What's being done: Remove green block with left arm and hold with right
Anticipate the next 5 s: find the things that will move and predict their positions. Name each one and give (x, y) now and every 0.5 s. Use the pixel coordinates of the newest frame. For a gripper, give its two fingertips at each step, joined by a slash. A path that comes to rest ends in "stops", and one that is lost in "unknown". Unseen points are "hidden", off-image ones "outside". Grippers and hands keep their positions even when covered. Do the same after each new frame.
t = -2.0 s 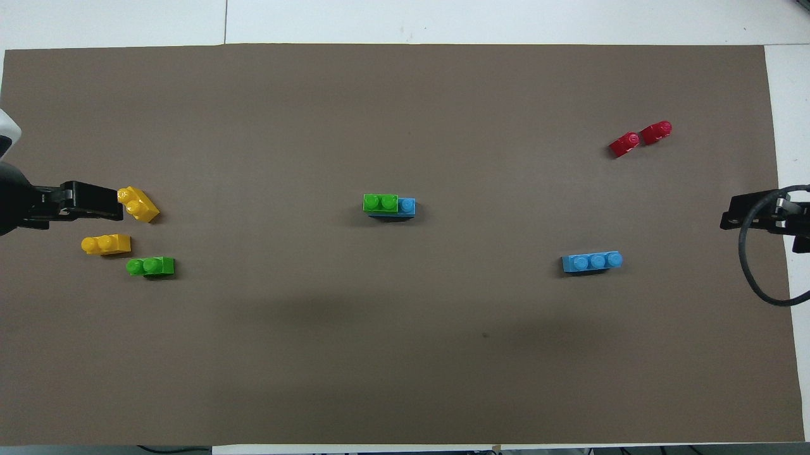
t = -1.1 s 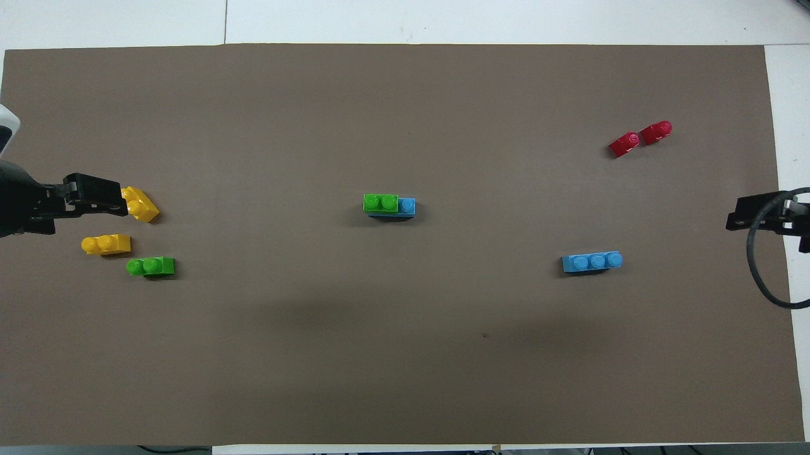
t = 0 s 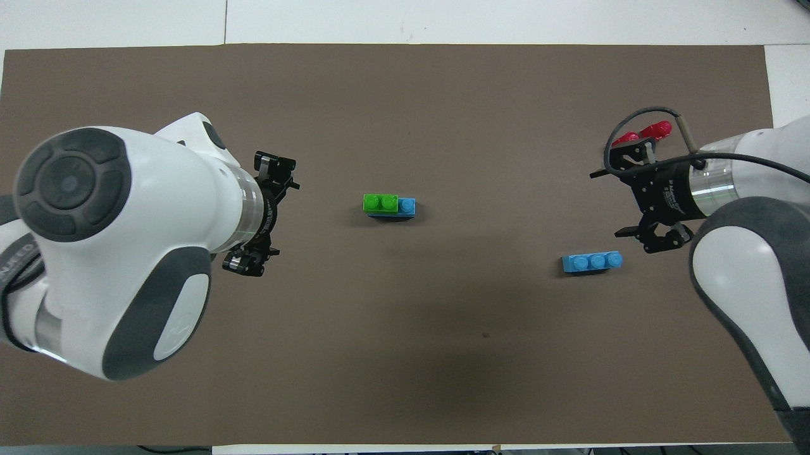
robot's left gripper: (291, 186)/(273, 246) (329, 179)/(321, 235) (344, 167)/(340, 218) (363, 169)/(363, 217) (363, 166)/(364, 212) (367, 175)/(370, 220) (371, 183)/(376, 228) (370, 183)/(375, 228) stops
robot's right gripper: (618, 230)/(595, 176) (549, 217)/(545, 163) (506, 228)/(500, 179) (488, 214)/(480, 166) (461, 213)/(454, 167) (442, 216)/(437, 172) (420, 226)/(416, 181) (407, 228)/(406, 184) (406, 226)/(405, 184) (399, 217)/(398, 200) (399, 215)/(398, 199)

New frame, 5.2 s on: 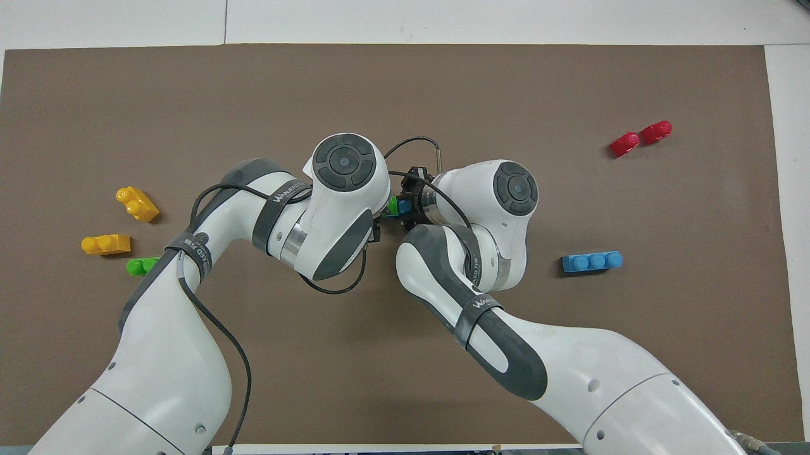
short green block: (381, 205) (377, 201) (351, 191) (272, 190) (202, 206) (195, 216) (201, 222) stops
long blue block: (390, 207) (390, 207) (390, 208) (399, 206) (480, 169) (529, 160) (557, 166) (568, 180) (574, 190) stops
robot's left gripper: (370, 198)/(373, 221) (369, 197)/(371, 214) (347, 186)/(350, 204) (263, 179)/(260, 197) (194, 193)/(185, 208) (192, 202)/(182, 215) (201, 208)/(191, 221) (207, 209)/(194, 223) (206, 196)/(171, 226) (159, 163)/(110, 195) (122, 198)/(55, 216)
robot's right gripper: (399, 215)/(398, 199) (398, 214)/(398, 198) (399, 214)/(398, 198) (407, 214)/(405, 198) (487, 176)/(481, 158) (557, 160)/(551, 142) (569, 169)/(564, 153) (574, 185)/(568, 170) (583, 194)/(577, 179) (581, 199)/(575, 184) (581, 209)/(567, 176)

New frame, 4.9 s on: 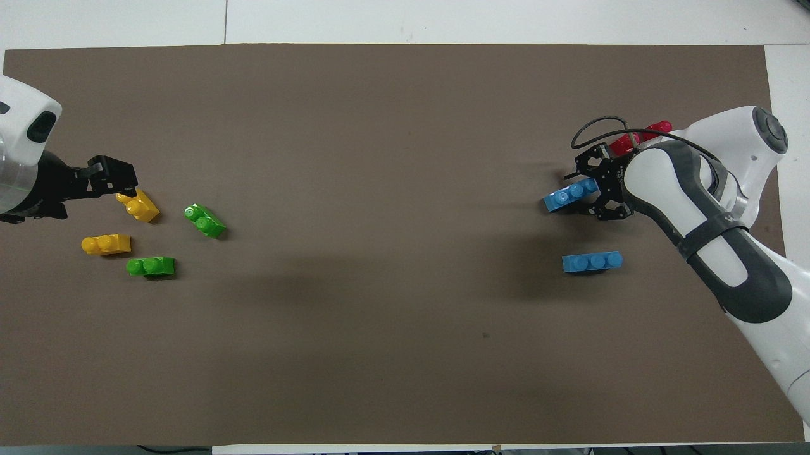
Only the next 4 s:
robot's left gripper: (127, 191)/(61, 211) (107, 214)/(35, 234) (96, 227)/(24, 249) (93, 214)/(22, 232) (94, 208)/(23, 224) stops
robot's right gripper: (579, 207)/(567, 178) (576, 211)/(558, 172) (578, 205)/(560, 163) (578, 202)/(559, 159) (590, 200)/(560, 162) (623, 196)/(580, 168) (678, 200)/(620, 181) (712, 211)/(648, 200) (735, 212)/(667, 205)

